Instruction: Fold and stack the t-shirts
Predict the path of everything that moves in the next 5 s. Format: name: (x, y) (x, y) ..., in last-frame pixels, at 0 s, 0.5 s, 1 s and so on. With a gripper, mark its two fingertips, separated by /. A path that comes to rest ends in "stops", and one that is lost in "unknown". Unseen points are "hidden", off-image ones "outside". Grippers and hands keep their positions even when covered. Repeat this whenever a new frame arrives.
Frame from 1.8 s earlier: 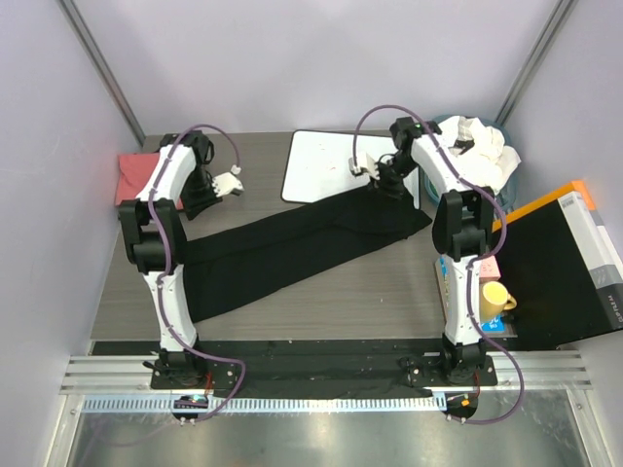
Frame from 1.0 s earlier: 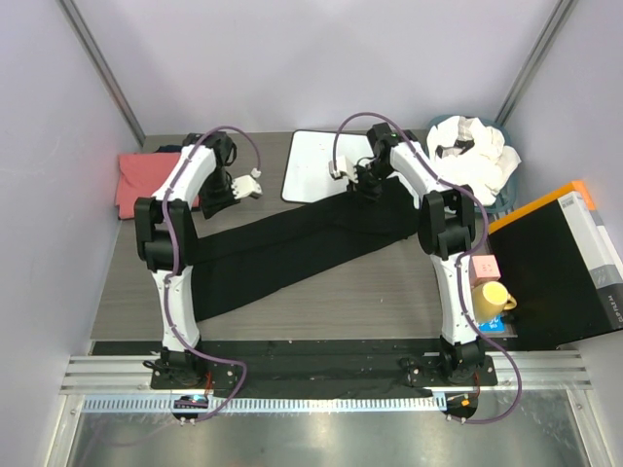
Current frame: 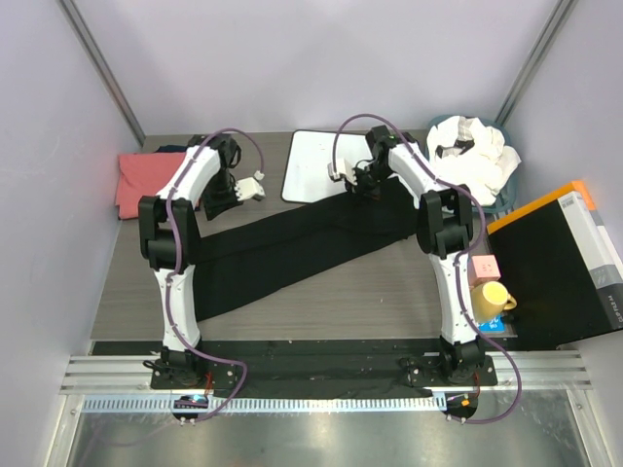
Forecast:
robot's left gripper: (210, 219)/(210, 220) (210, 219)/(211, 220) (210, 220)/(210, 221) (213, 224)/(213, 226) (198, 251)/(198, 251) (194, 245)/(194, 245) (195, 255)/(195, 255) (195, 258)/(195, 259) (192, 254)/(194, 259) (192, 252)/(195, 262) (193, 256)/(193, 256)
robot's right gripper: (354, 204)/(354, 204) (357, 208)/(357, 208) (351, 249)/(351, 248) (354, 237)/(353, 224) (359, 199)/(359, 199) (356, 194)/(356, 194) stops

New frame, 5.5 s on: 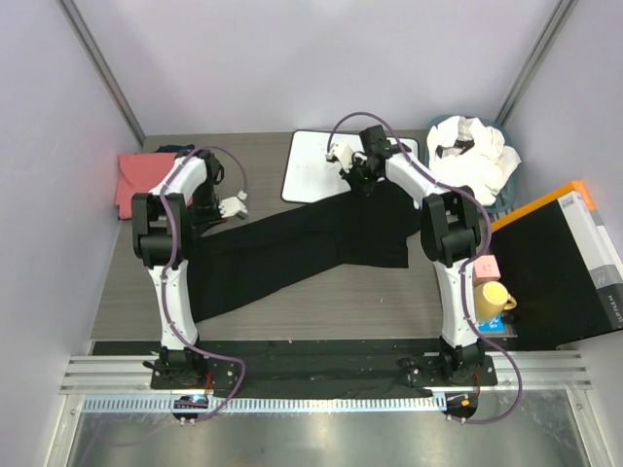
black t-shirt: (299, 246) (299, 246) (299, 246) (299, 246) (299, 246) (299, 246) (298, 243) (295, 231) (295, 217) (297, 213) (298, 213)
robot's left gripper: (193, 241)/(193, 241) (189, 247)/(189, 247) (190, 253)/(190, 253) (192, 255)/(192, 255) (196, 273)/(195, 274) (197, 266)/(196, 271) (207, 240)/(207, 244) (211, 232)/(211, 237) (217, 231)/(217, 234) (206, 191)/(209, 194) (223, 154)/(226, 157)
robot's right gripper: (354, 192)/(354, 192) (354, 193)/(354, 193) (354, 195)/(354, 195) (354, 203)/(354, 203) (356, 206)/(356, 206) (358, 208)/(359, 206) (361, 195)/(361, 195) (349, 170)/(349, 170) (339, 141)/(340, 140) (303, 165)/(303, 165) (277, 244)/(277, 244)

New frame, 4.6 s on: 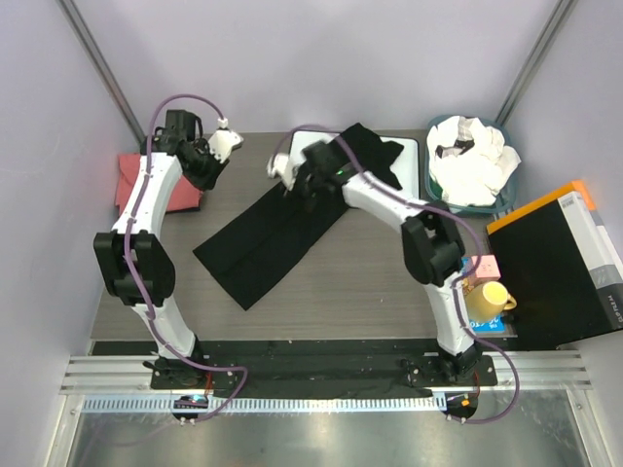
black t-shirt: (298, 213) (298, 213) (305, 222) (316, 237) (316, 237) (316, 237) (316, 237) (312, 240) (304, 244) stops
robot's left gripper: (210, 185)/(213, 187) (230, 153)/(233, 156) (243, 149)/(247, 152) (251, 145)/(254, 150) (255, 173)/(258, 177) (260, 183)/(260, 183) (256, 182)/(256, 182) (250, 177)/(250, 177) (240, 174)/(240, 174) (241, 177)/(241, 177) (235, 172)/(235, 172)
robot's right gripper: (290, 204)/(290, 204) (280, 246)/(280, 246) (301, 260)/(301, 260) (359, 291)/(359, 291) (359, 224)/(359, 224) (356, 161)/(356, 161) (343, 155)/(343, 155) (327, 155)/(327, 155) (295, 163)/(295, 163) (307, 156)/(315, 146) (324, 245)/(324, 245)

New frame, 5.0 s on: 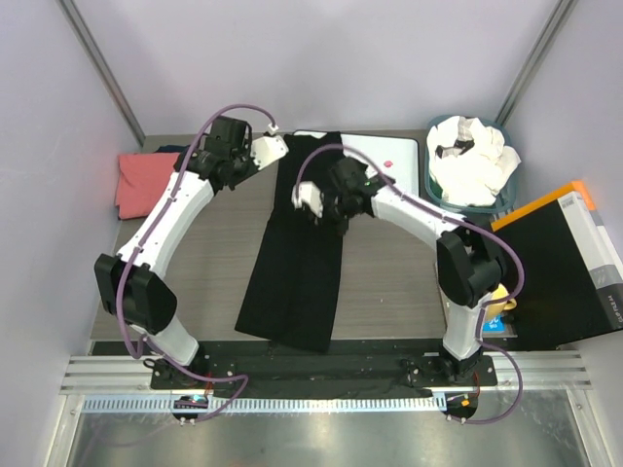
black t-shirt: (303, 244) (303, 244) (304, 244) (316, 241) stops
robot's left gripper: (234, 172)/(234, 172) (243, 161)/(243, 161) (247, 160)/(247, 160) (249, 161)/(249, 161) (251, 170)/(251, 170) (254, 205)/(254, 209) (260, 196)/(261, 200) (265, 191)/(266, 195) (270, 192)/(270, 195) stops
robot's right gripper: (322, 233)/(322, 233) (329, 287)/(329, 287) (334, 291)/(334, 291) (352, 281)/(352, 281) (340, 242)/(341, 231) (352, 166)/(367, 161) (357, 162)/(365, 162) (364, 162)/(364, 162) (357, 161)/(357, 161) (337, 164)/(337, 164) (345, 151)/(345, 151)

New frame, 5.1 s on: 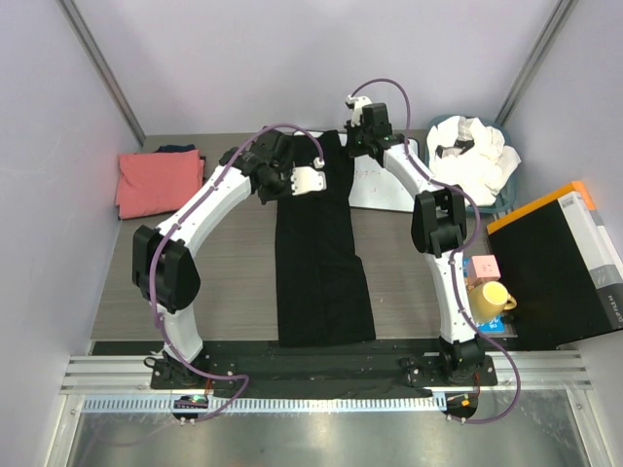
robot's left gripper: (275, 193)/(275, 196) (275, 193)/(276, 196) (275, 193)/(276, 196) (275, 193)/(276, 196) (275, 191)/(276, 195) (275, 192)/(276, 195) (274, 208)/(274, 208) (260, 248)/(261, 263) (274, 295)/(260, 319) (277, 324)/(256, 347) (281, 322)/(261, 344)
robot's right gripper: (346, 147)/(346, 147) (350, 151)/(350, 151) (355, 149)/(355, 149) (339, 151)/(339, 151) (316, 155)/(316, 155) (303, 169)/(307, 167) (341, 166)/(341, 166) (381, 238)/(387, 213) (391, 302)/(377, 275) (389, 330)/(368, 307) (377, 332)/(356, 312)

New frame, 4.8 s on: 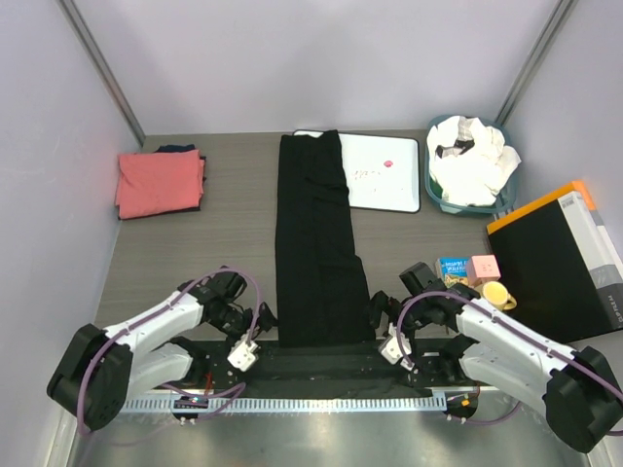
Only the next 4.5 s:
black t-shirt: (317, 246) (317, 246) (317, 246) (317, 246) (317, 246) (316, 247) (312, 256) (311, 242) (311, 233) (312, 228)
robot's left gripper: (277, 328)/(257, 350) (285, 322)/(265, 344) (292, 324)/(273, 344) (294, 330)/(280, 342) (290, 328)/(290, 328) (284, 327)/(284, 327) (277, 341)/(277, 341) (291, 309)/(291, 309) (290, 274)/(290, 274) (285, 259)/(285, 259)
robot's right gripper: (382, 335)/(360, 314) (376, 332)/(355, 312) (376, 334)/(358, 318) (374, 337)/(361, 325) (366, 333)/(366, 333) (368, 334)/(368, 334) (362, 331)/(362, 331) (343, 297)/(343, 297) (342, 274)/(342, 274) (339, 245)/(339, 245)

